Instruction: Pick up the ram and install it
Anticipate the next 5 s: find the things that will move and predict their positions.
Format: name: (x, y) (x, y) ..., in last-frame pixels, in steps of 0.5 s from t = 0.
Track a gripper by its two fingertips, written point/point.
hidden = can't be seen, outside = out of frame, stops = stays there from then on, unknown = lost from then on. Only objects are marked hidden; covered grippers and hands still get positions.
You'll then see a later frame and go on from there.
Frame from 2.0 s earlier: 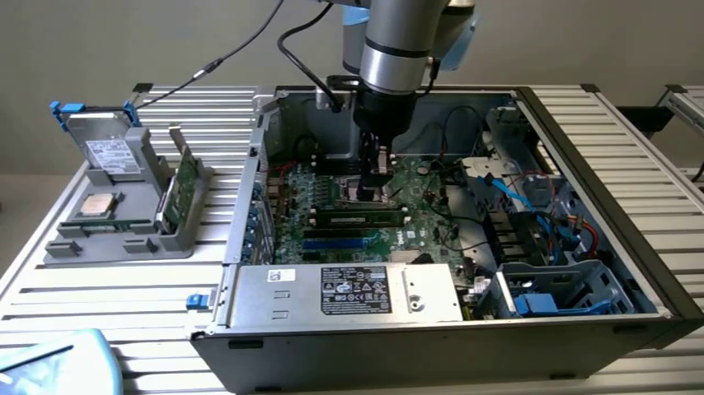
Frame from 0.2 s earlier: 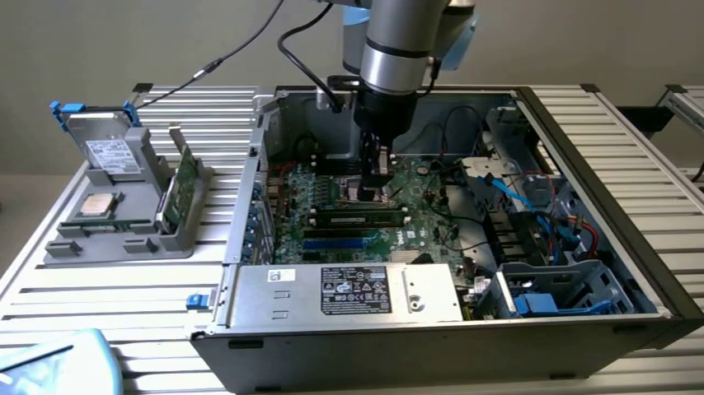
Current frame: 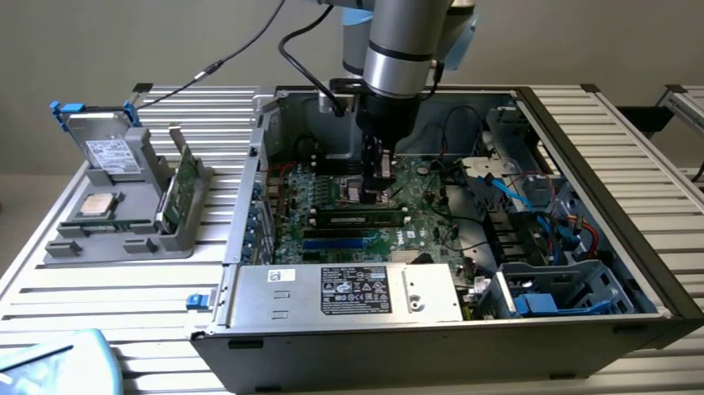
gripper: (366, 199)/(367, 200) (373, 204)/(373, 204) (379, 206)/(380, 207) (381, 208)/(381, 208) (381, 209)/(381, 209) (380, 211)/(380, 211) (380, 212)/(380, 212) (380, 212)/(380, 212) (377, 210)/(377, 211) (370, 209)/(370, 209) (363, 208)/(363, 208)

